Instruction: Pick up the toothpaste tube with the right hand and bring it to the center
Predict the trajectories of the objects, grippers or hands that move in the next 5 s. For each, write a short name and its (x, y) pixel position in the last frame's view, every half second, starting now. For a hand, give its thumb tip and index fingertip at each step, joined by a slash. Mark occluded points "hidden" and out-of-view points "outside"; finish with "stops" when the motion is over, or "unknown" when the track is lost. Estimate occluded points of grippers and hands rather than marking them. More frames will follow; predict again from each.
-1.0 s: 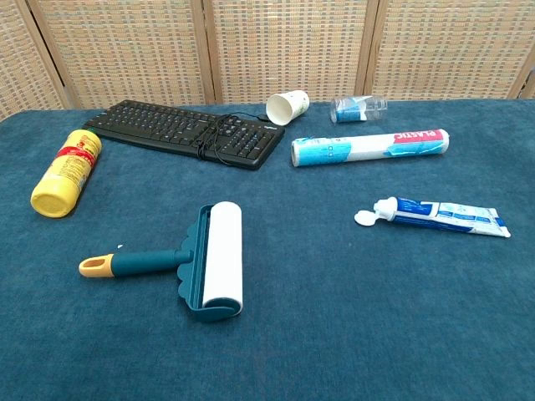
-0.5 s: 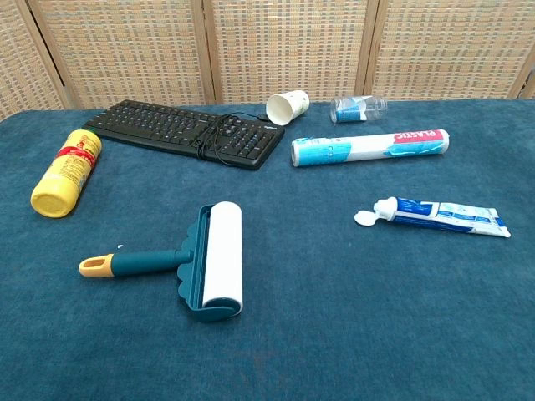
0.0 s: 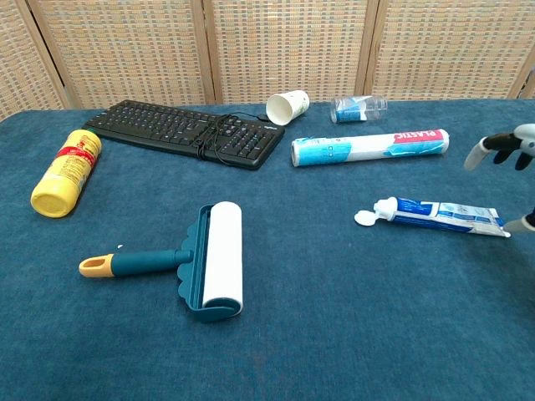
blue and white toothpaste tube: (437, 216) (437, 216) (436, 217) (439, 218) (445, 215) (436, 185) (378, 134) (297, 106) (252, 102) (241, 103) (247, 109)
right robot hand: (506, 227)/(468, 166) (470, 236)/(442, 187) (449, 231)/(432, 200) (444, 232)/(431, 206) (449, 227)/(436, 202) (440, 196)/(428, 170) (386, 144)/(376, 116) (306, 117)/(299, 88) (260, 113)/(255, 84) (248, 114)/(241, 85) (241, 115)/(231, 86)
left robot hand: outside outside outside outside outside outside (19, 105)/(23, 24) (44, 42)/(82, 10) (98, 0)/(155, 7) (149, 0)/(196, 20) (180, 0)/(217, 24)

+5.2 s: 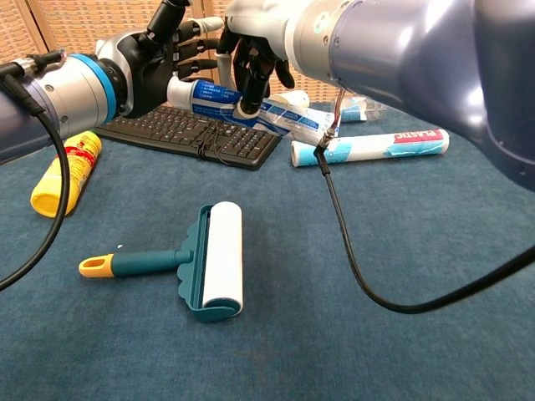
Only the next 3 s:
blue and white toothpaste tube: (252, 112) (257, 112) (266, 115) (265, 106) (315, 121) (359, 161) (311, 221)
right robot hand: (238, 115)/(227, 87) (233, 112)/(227, 87) (234, 111)/(230, 87) (252, 102)/(259, 78) (303, 117)/(310, 94) (349, 165)/(353, 146) (346, 194)/(310, 104)
left robot hand: (189, 0)/(222, 23) (197, 0)/(222, 26) (206, 0)/(227, 29) (145, 0)/(191, 7) (38, 0)/(90, 0) outside outside

